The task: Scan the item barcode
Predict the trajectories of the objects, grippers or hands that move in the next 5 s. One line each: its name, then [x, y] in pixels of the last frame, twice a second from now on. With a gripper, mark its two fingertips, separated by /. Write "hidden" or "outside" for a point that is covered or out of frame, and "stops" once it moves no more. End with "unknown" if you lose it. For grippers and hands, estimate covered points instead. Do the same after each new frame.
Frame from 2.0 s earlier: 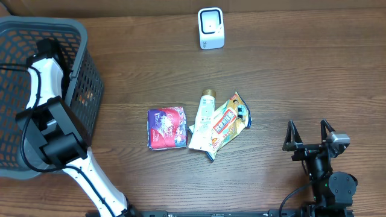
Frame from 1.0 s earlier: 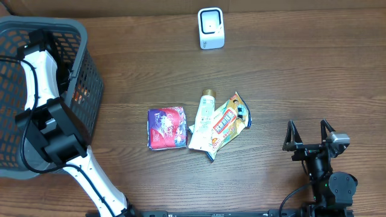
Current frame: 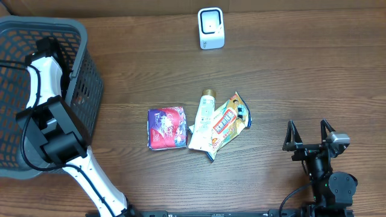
small orange packet: [80, 95] [65, 76] [69, 54] [177, 68] hidden hidden hidden [224, 90] stops
robot's left gripper: [74, 100]/[80, 94] [54, 84]/[61, 79] [54, 50]/[63, 45] [192, 55]/[205, 56] [236, 100]/[245, 106] [221, 76]/[242, 96] [181, 7]/[223, 32] outside outside [63, 8]/[118, 8] [33, 29]/[87, 19]
robot's right gripper: [290, 121]/[321, 120] [290, 121]/[321, 120] [290, 121]/[321, 120] [290, 121]/[321, 120] [290, 121]/[321, 120] [290, 121]/[321, 120] [290, 121]/[321, 120] [290, 121]/[321, 120] [284, 125]/[312, 124] [295, 128]/[326, 131] [280, 105]/[307, 113]

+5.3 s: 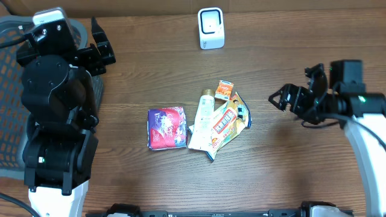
yellow and white snack bag: [223, 126] [223, 126] [223, 126] [223, 126] [223, 126] [223, 126] [223, 126] [227, 125] [232, 124] [234, 124] [235, 124]
robot's left gripper: [39, 34]/[90, 22] [76, 72]/[116, 60] [86, 82]/[124, 71] [95, 94]/[132, 84] [131, 100]/[163, 92] [178, 97]/[209, 92] [207, 113]/[238, 109] [223, 117]/[223, 117] [227, 128]/[227, 128] [222, 137]/[222, 137] [211, 131]/[211, 131]
robot's right gripper: [269, 100]/[290, 108] [237, 106]/[258, 112] [241, 118]/[262, 129] [240, 118]/[254, 123] [242, 114]/[251, 116] [241, 118]/[246, 120] [244, 119]/[244, 119] [246, 121]/[246, 121] [256, 117]/[256, 117] [256, 117]/[256, 117] [247, 110]/[260, 116]

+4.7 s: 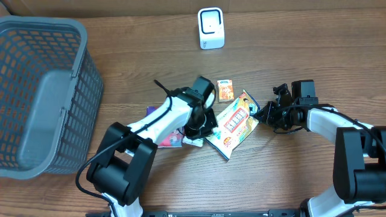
yellow and white snack bag: [234, 124] [236, 124] [243, 122] [247, 121] [250, 121] [253, 121] [252, 121] [251, 121] [249, 121] [246, 121] [243, 121]
robot's left gripper: [212, 134]/[212, 134] [211, 131]/[211, 130] [211, 130]/[211, 130] [228, 118]/[228, 118] [237, 132]/[237, 132] [240, 134]/[240, 134] [238, 134]/[238, 134] [238, 135]/[238, 135] [233, 134]/[233, 134] stops
robot's right gripper: [255, 116]/[256, 117] [249, 109]/[262, 115] [259, 108]/[272, 116] [266, 115]/[269, 116] [261, 110]/[274, 118] [269, 106]/[286, 112] [265, 103]/[279, 105] [261, 105]/[275, 107] [265, 103]/[280, 104] [257, 106]/[271, 107] [262, 112]/[262, 112]

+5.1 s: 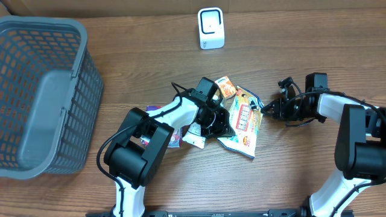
yellow and white snack bag: [242, 121] [248, 114] [255, 106] [268, 109] [286, 122] [290, 140] [288, 148] [288, 148] [282, 147] [277, 146] [272, 147]
robot's left gripper: [232, 135]/[232, 135] [228, 139]/[228, 139] [226, 140]/[226, 140] [226, 140]/[226, 140] [226, 140]/[226, 140] [226, 140]/[226, 140] [226, 141]/[227, 140] [223, 143]/[234, 139] stops
robot's right gripper: [262, 112]/[262, 112] [264, 98]/[264, 98] [273, 95]/[273, 95] [301, 103]/[301, 103] [316, 109]/[316, 109] [315, 122]/[315, 122] [309, 106]/[337, 123] [311, 115]/[337, 135] [298, 131]/[312, 154] [301, 139]/[301, 139] [292, 137]/[300, 154]

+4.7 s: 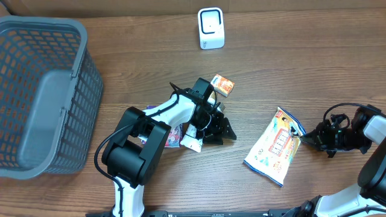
yellow and white snack bag: [276, 146] [271, 147] [270, 147] [268, 144] [267, 142] [264, 143] [259, 149] [258, 156] [257, 162] [258, 164] [261, 160]
robot's left gripper: [223, 143]/[234, 139] [224, 143]/[233, 140] [219, 142]/[230, 138] [218, 142]/[230, 138] [218, 142]/[230, 138] [217, 142]/[230, 138] [207, 142]/[221, 138] stops
robot's right gripper: [300, 139]/[301, 139] [294, 135]/[309, 158] [281, 141]/[303, 161] [267, 142]/[280, 155] [268, 148]/[268, 149] [267, 156]/[268, 157] [257, 156]/[258, 157] [254, 166]/[254, 167] [250, 162]/[250, 163] [249, 149]/[253, 162] [258, 125]/[268, 151]

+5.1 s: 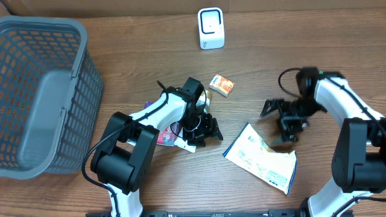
yellow and white snack bag: [261, 159] [261, 159] [261, 159] [261, 159] [261, 156] [261, 156] [261, 156] [261, 156] [259, 147] [256, 135] [250, 136]
robot's right gripper: [261, 117]/[272, 143] [268, 105]/[268, 105] [258, 136]/[258, 136] [252, 155]/[252, 155] [252, 149]/[252, 149] [254, 131]/[271, 146] [279, 153]/[298, 179] [280, 162]/[296, 189] [274, 163]/[278, 171] [272, 150]/[275, 153] [259, 133]/[272, 149]

